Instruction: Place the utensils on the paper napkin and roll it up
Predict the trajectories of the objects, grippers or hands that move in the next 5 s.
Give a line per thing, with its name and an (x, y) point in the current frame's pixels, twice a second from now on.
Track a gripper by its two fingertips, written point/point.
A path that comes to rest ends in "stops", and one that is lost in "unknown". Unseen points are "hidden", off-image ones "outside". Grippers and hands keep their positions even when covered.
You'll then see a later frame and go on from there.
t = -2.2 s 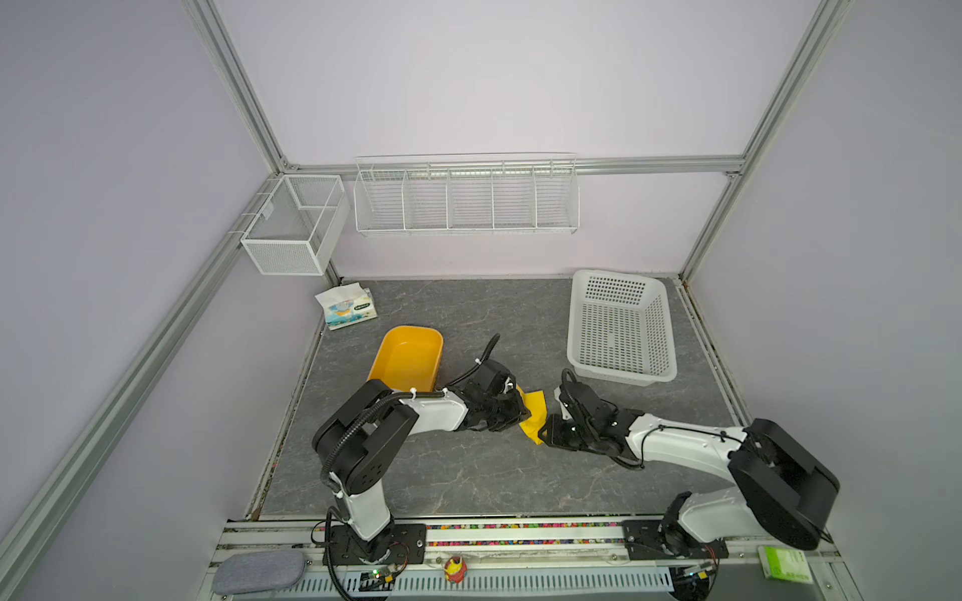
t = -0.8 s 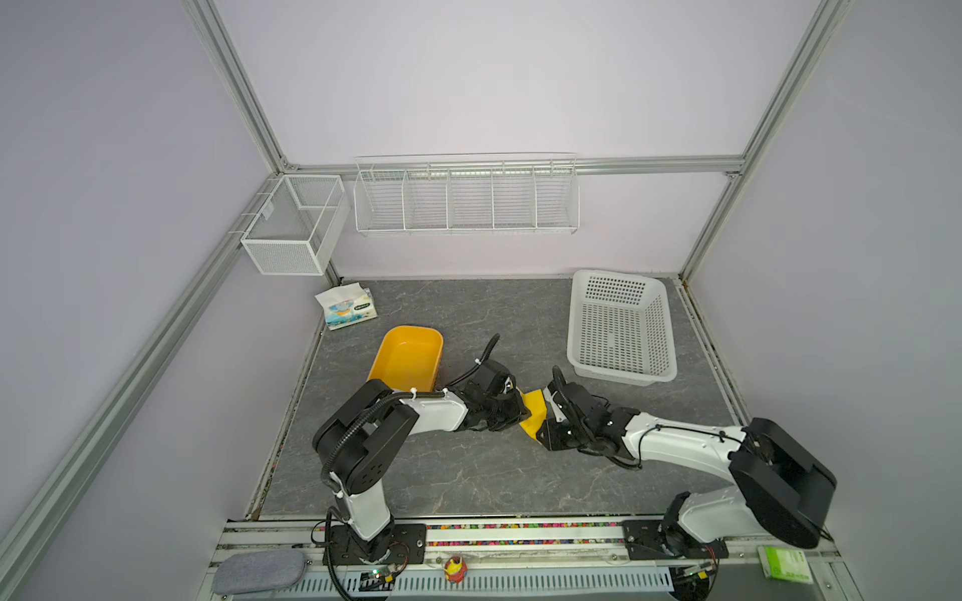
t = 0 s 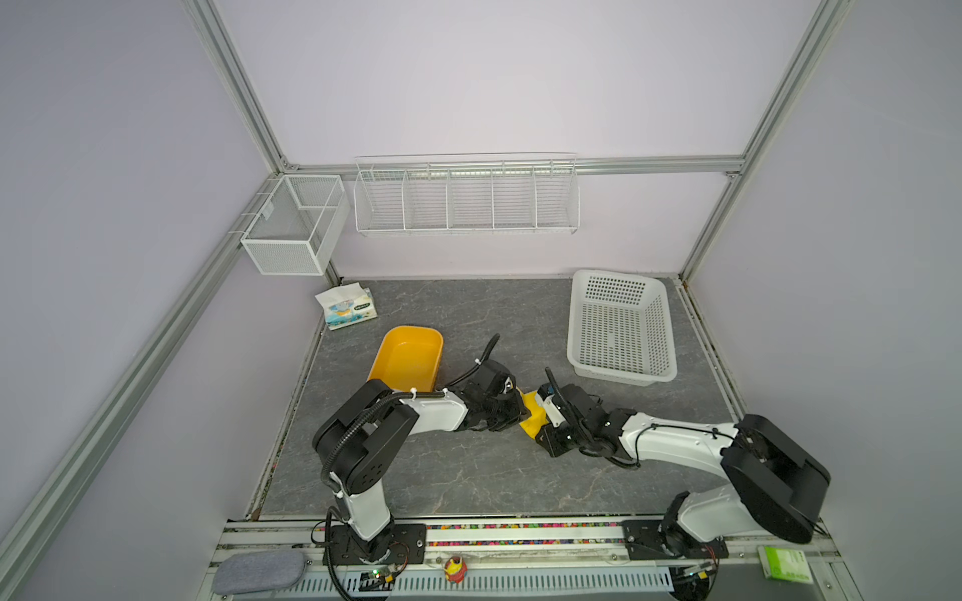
right gripper: (535, 437)/(546, 445) (541, 432)/(551, 442) (539, 421)/(549, 433) (536, 419)/(545, 428) (538, 421)/(545, 428) (531, 425)/(538, 431) (526, 431)/(533, 437) (526, 426)/(534, 432) (525, 415)/(534, 422) (532, 416)/(538, 422) (538, 424)/(544, 430)

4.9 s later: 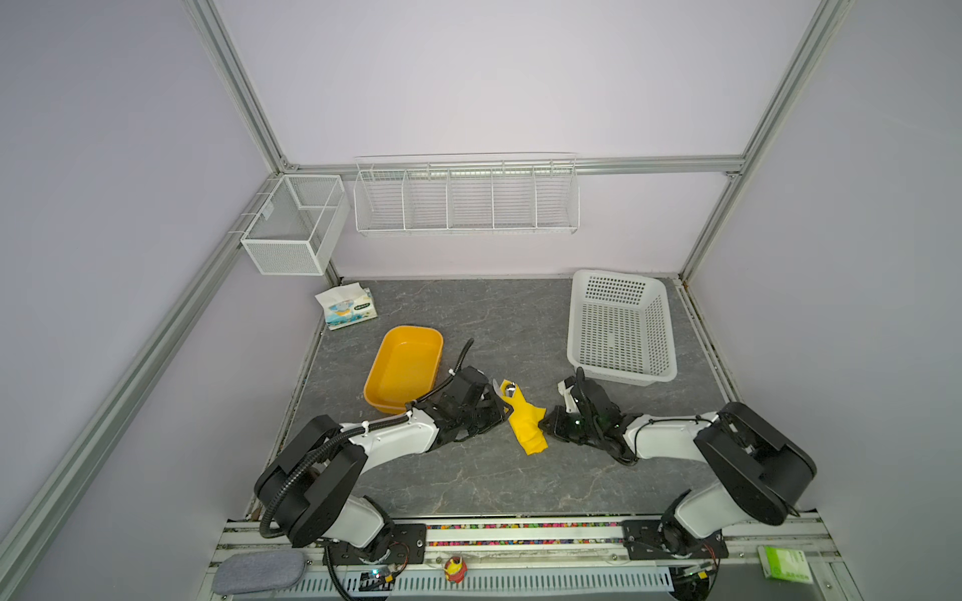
yellow paper napkin: (525, 418) (526, 417) (526, 416) (526, 416) (526, 416) (526, 417) (525, 418) (526, 416) (526, 413) (524, 392) (522, 372)
metal spoon: (522, 412) (524, 411) (525, 410) (525, 411) (526, 411) (526, 412) (525, 412) (525, 409) (525, 405) (523, 385) (521, 366)
metal fork: (523, 409) (525, 408) (526, 407) (527, 408) (527, 408) (527, 409) (526, 409) (526, 406) (526, 402) (524, 382) (522, 363)
metal knife: (514, 412) (518, 410) (520, 409) (521, 409) (521, 409) (522, 409) (522, 409) (522, 409) (520, 405) (517, 384) (515, 365)
left gripper: (514, 409)/(511, 412) (519, 416)/(516, 416) (522, 419)/(519, 418) (523, 418)/(519, 418) (524, 418)/(520, 418) (521, 417)/(517, 418) (515, 415)/(512, 418) (507, 407)/(504, 415) (499, 400)/(496, 412) (504, 386)/(499, 398) (506, 371)/(500, 383)
right gripper: (538, 424)/(544, 430) (536, 424)/(542, 430) (531, 421)/(538, 427) (526, 418)/(535, 424) (521, 414)/(532, 422) (521, 415)/(531, 421) (525, 417)/(532, 422) (526, 415)/(532, 421) (525, 412)/(531, 418) (523, 395)/(529, 400) (522, 375)/(528, 381)

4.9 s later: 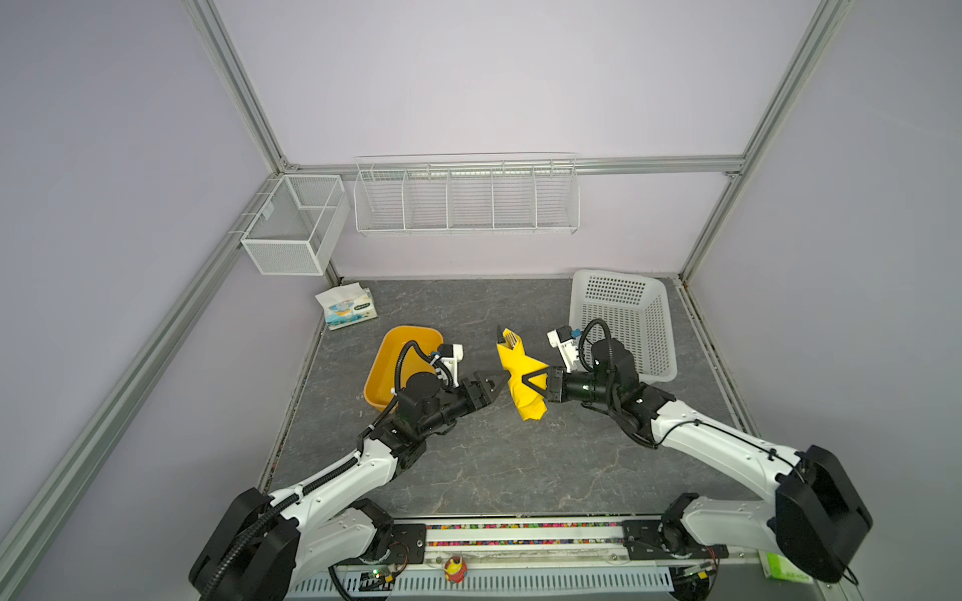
yellow paper napkin: (522, 374) (525, 364) (527, 351) (527, 341) (522, 337) (521, 335) (519, 333) stops
metal spoon: (520, 368) (524, 358) (527, 345) (525, 334) (519, 329) (516, 326) (513, 324) (511, 322) stops
metal fork: (522, 365) (526, 355) (528, 342) (527, 331) (522, 326) (520, 323) (518, 322) stops
metal knife: (514, 367) (517, 357) (519, 345) (518, 332) (511, 328) (509, 325) (507, 322) (505, 321) stops
left gripper: (508, 374)/(502, 385) (499, 358)/(492, 375) (503, 345)/(496, 364) (519, 334)/(512, 348) (528, 323)/(522, 332) (528, 319)/(522, 328) (527, 316)/(521, 325) (525, 315)/(519, 324) stops
right gripper: (522, 377)/(528, 383) (525, 367)/(531, 373) (527, 354)/(533, 361) (527, 343)/(532, 349) (522, 340)/(528, 346) (521, 338)/(527, 344) (520, 337)/(526, 343) (521, 337)/(528, 343) (522, 343)/(530, 349) (520, 357)/(529, 360) (521, 362)/(530, 363)

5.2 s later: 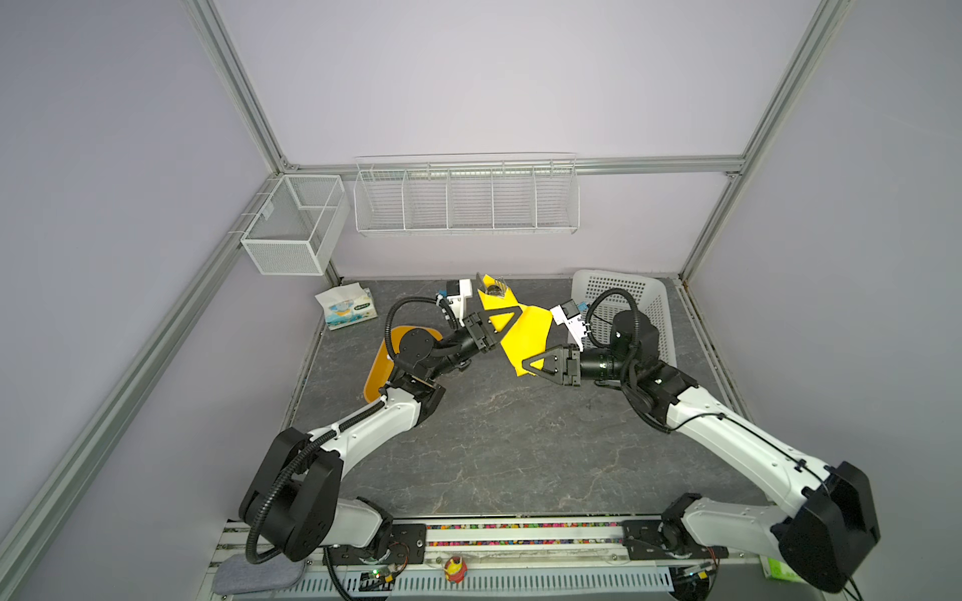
right gripper: (522, 364)/(531, 365) (523, 358)/(531, 362) (526, 356)/(534, 361) (520, 363)/(527, 366) (517, 366)/(525, 371) (518, 367)/(526, 370) (524, 356)/(532, 360) (529, 344)/(537, 350) (536, 343)/(540, 349) (559, 329)/(551, 340) (520, 346)/(527, 350)

